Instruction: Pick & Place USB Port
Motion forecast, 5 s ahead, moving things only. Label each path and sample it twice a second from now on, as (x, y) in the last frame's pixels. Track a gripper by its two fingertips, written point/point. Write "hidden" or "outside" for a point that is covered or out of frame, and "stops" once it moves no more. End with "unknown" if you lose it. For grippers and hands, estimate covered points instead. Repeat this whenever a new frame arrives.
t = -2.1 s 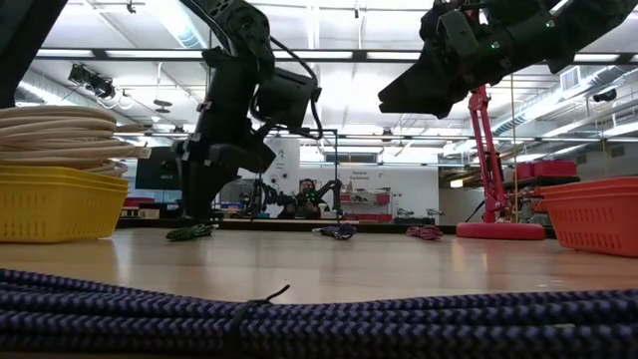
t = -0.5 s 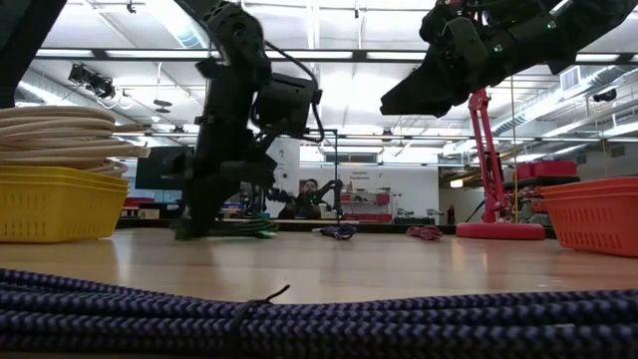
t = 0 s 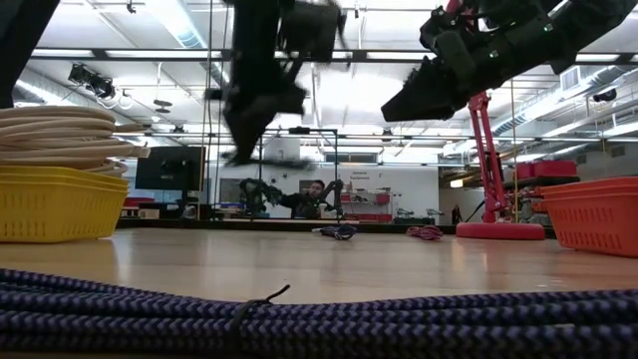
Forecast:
green braided cable: (269, 162) (321, 43) (328, 19) (347, 10) (365, 11) (392, 19) (467, 53) (541, 88) (589, 86) (618, 97) (614, 116)
robot's left gripper: (242, 164)/(242, 164) (298, 59)/(298, 59) (321, 20)/(321, 20) (338, 15)/(338, 15) (351, 20)/(351, 20) (332, 14)/(340, 15) (275, 17)/(286, 21) (262, 21)/(272, 26) stops
robot's right gripper: (382, 112)/(385, 118) (365, 47)/(367, 62) outside/(368, 15) outside outside outside (470, 17)/(470, 17) (516, 73)/(516, 73) (564, 87)/(564, 87) (623, 119)/(623, 119) (621, 132)/(621, 132)

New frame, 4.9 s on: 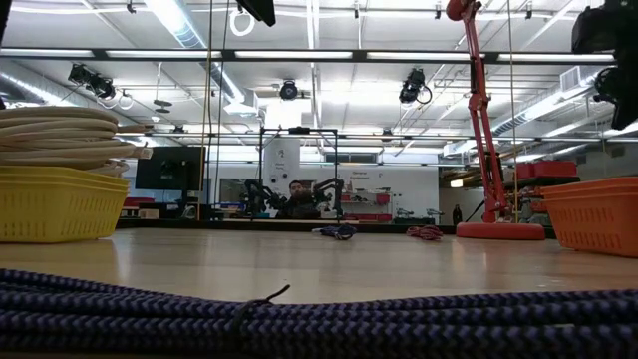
green braided cable: (620, 105) (590, 163) (572, 186) stops
dark blue braided cable: (336, 231) (336, 231) (336, 231) (336, 231) (336, 231) (336, 231) (336, 231) (338, 232) (344, 145) (349, 47) (341, 4)
robot's left gripper: (262, 22)/(272, 26) (262, 24)/(271, 28) (262, 24)/(272, 28) (303, 82)/(313, 86) (329, 163)/(342, 162) (330, 218)/(349, 216) (338, 234)/(362, 230) (334, 253)/(336, 253) (330, 181)/(331, 182) (343, 40)/(344, 40) outside
robot's right gripper: (619, 128)/(619, 128) (621, 143)/(617, 146) (573, 126)/(569, 131) outside/(477, 7) (489, 20)/(481, 31) (506, 3)/(496, 14) outside/(505, 1) outside/(502, 1) (500, 19)/(495, 26) (481, 48)/(483, 51) outside

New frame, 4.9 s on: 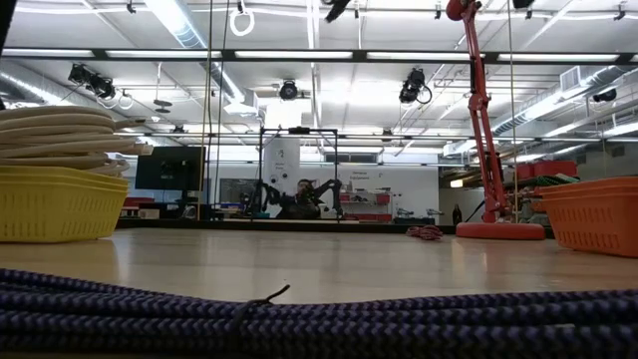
dark blue braided cable: (341, 4) hidden hidden (416, 2) (396, 2) (404, 2) (410, 4) (416, 7) (453, 25) (511, 53) (569, 81)
robot's left gripper: outside outside outside outside outside outside outside outside outside (303, 23)/(316, 28) (297, 27)/(310, 32)
robot's right gripper: outside outside outside outside outside outside outside outside outside (499, 43)/(499, 43) (550, 64)/(550, 65)

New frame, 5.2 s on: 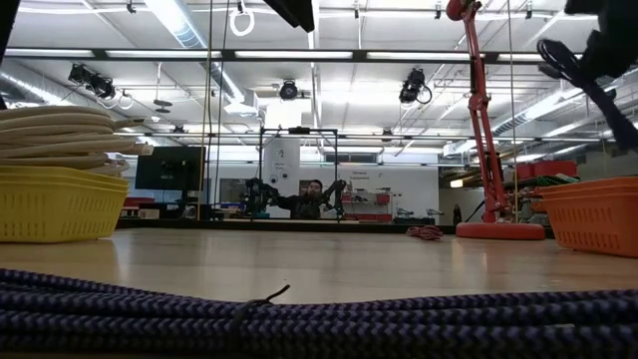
dark blue braided cable: (592, 92) (605, 99) (608, 138) (583, 178) stops
robot's right gripper: (580, 83)/(580, 83) (621, 119)/(621, 120) (635, 145)/(631, 149) (588, 134)/(583, 141) (482, 84)/(484, 90) (427, 108)/(432, 113) (412, 152)/(421, 159) (409, 190)/(422, 193) (427, 202)/(440, 204) (428, 211)/(440, 211) (412, 222)/(425, 223)

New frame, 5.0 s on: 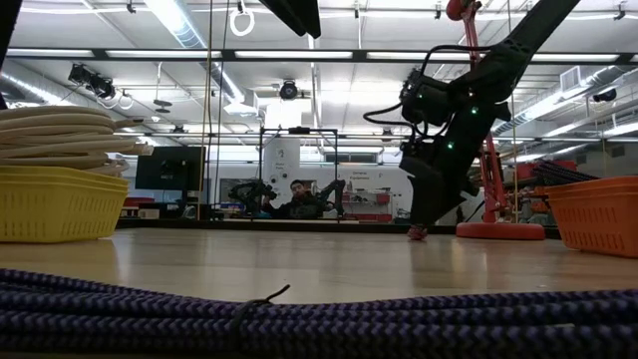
red braided cable: (418, 232) (416, 232) (406, 230) (395, 221) (429, 154) (499, 138) (554, 129) (582, 127) (588, 143) (592, 161) (594, 169)
robot's right gripper: (412, 222)/(425, 223) (410, 222)/(424, 224) (415, 239)/(426, 239) (425, 235)/(426, 235) (459, 158)/(459, 158) (543, 142)/(543, 142) (615, 130)/(615, 131) outside outside outside outside

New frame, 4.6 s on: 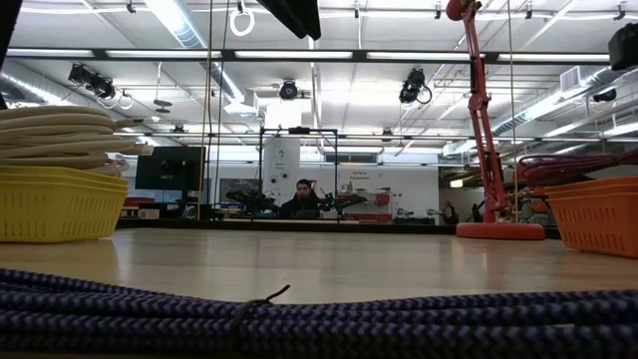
purple braided cable: (319, 321) (319, 321) (319, 321) (319, 321) (319, 321) (319, 321) (319, 321) (319, 321) (319, 321) (319, 321) (338, 277)
robot's left gripper: (303, 38)/(317, 39) (304, 38)/(317, 39) (303, 38)/(317, 39) (304, 38)/(317, 39) (304, 38)/(317, 39) (304, 38)/(317, 39) (310, 84)/(314, 80) (226, 146)/(171, 110) (176, 160)/(91, 107) (163, 302)/(68, 331) outside
robot's right gripper: outside outside outside outside outside outside outside/(547, 12) outside/(535, 5) outside/(537, 13) outside outside

